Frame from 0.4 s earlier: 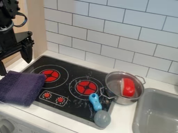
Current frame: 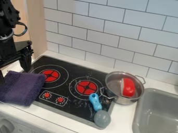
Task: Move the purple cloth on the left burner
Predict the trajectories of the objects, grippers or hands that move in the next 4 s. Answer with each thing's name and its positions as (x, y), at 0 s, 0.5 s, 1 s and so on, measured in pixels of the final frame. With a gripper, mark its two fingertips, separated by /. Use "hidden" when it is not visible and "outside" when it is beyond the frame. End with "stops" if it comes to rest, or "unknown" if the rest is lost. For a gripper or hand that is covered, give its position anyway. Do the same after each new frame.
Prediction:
purple cloth: (19, 88) (19, 88) (19, 88) (20, 87) (23, 82) (31, 75) (36, 69) (38, 66) (40, 65)
black robot gripper: (3, 84)/(27, 72) (5, 88)/(29, 77) (8, 92)/(31, 81) (11, 92)/(33, 82) (15, 86)/(36, 77) (27, 79)/(46, 70) (33, 71)/(50, 63) (36, 68)/(53, 60) (38, 67)/(55, 59)

